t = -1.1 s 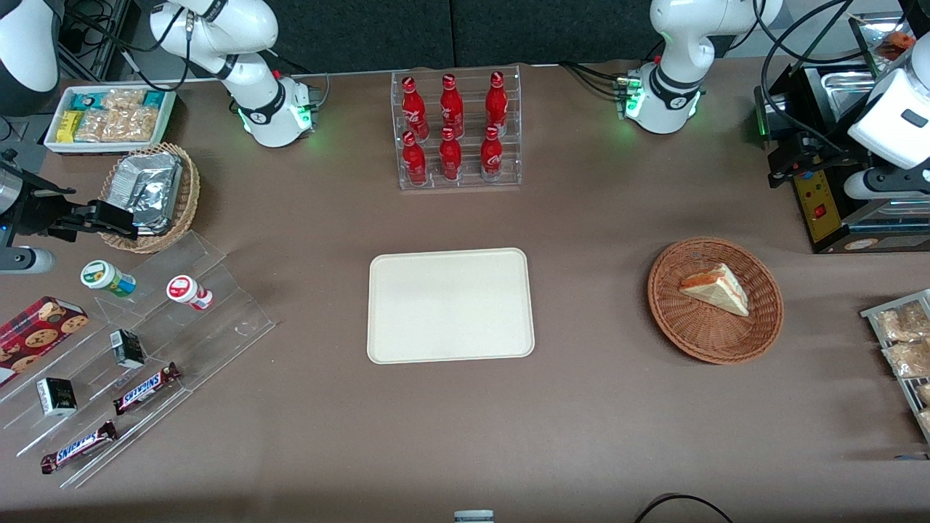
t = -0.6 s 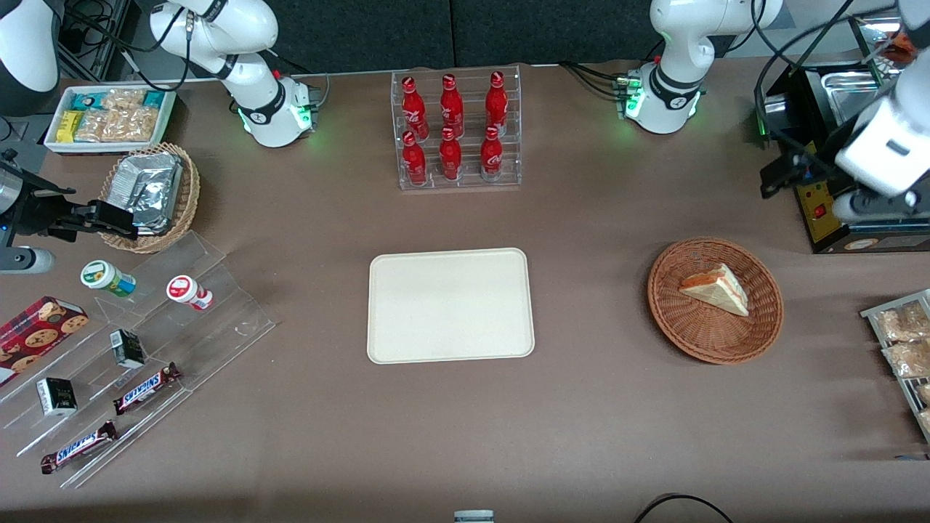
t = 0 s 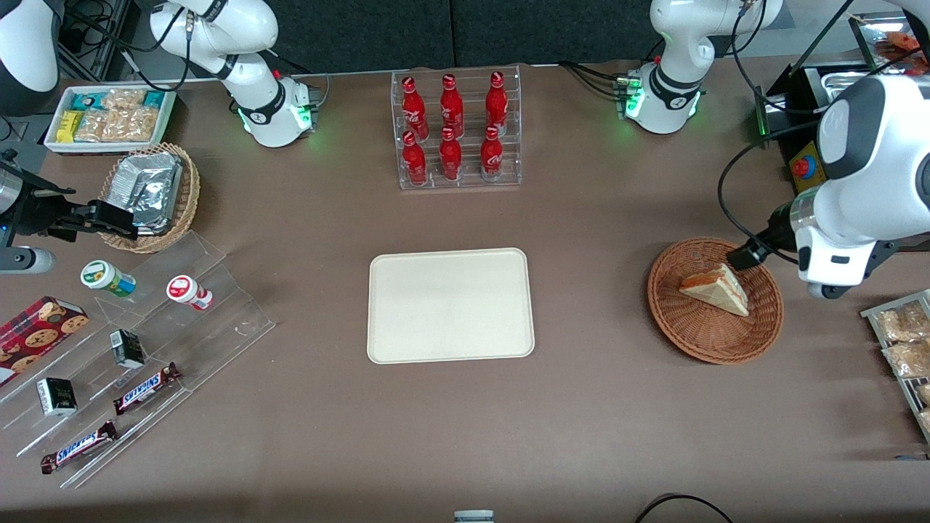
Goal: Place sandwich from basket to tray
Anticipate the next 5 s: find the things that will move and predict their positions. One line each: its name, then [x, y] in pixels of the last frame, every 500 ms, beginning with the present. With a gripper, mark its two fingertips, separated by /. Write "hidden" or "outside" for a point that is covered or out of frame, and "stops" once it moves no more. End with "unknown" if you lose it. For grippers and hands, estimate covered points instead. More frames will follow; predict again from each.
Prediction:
triangular sandwich: [718, 289] [718, 289] [718, 289] [718, 289] [718, 289] [716, 289] [691, 278] [594, 261] [512, 277] [476, 294] [472, 303]
gripper: [733, 257]/[770, 226] [720, 286]/[738, 248] [716, 290]/[729, 254] [731, 299]/[739, 262] [716, 304]/[723, 268] [714, 297]/[717, 280] [701, 281]/[705, 272] [593, 257]/[600, 250] [489, 257]/[497, 253] [469, 276]/[477, 276] [471, 292]/[479, 292]

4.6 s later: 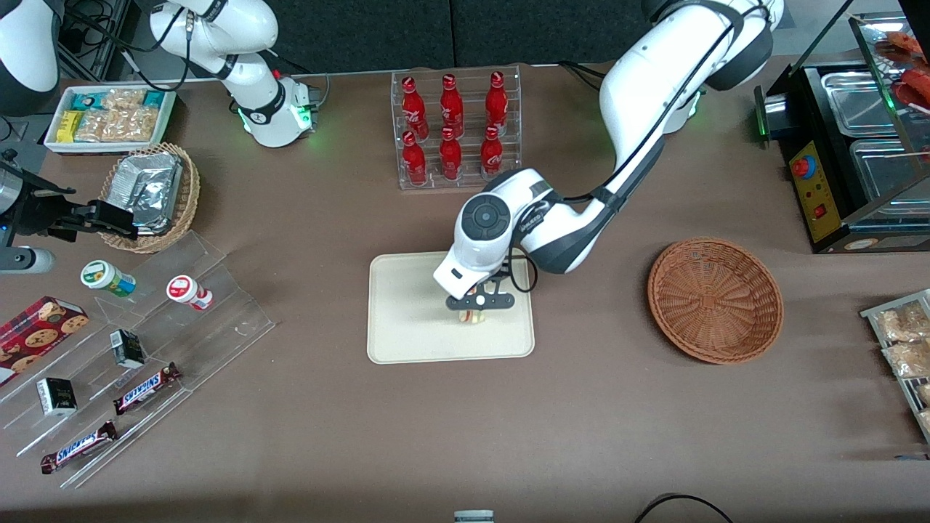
gripper: [470, 283]/[478, 283] [473, 296]/[480, 296] [465, 299]/[481, 298] [474, 290]/[514, 283] [534, 268]/[579, 260] [625, 232]/[675, 232] [725, 192]/[781, 197] [759, 173]/[823, 177] [760, 177]/[824, 179] stops

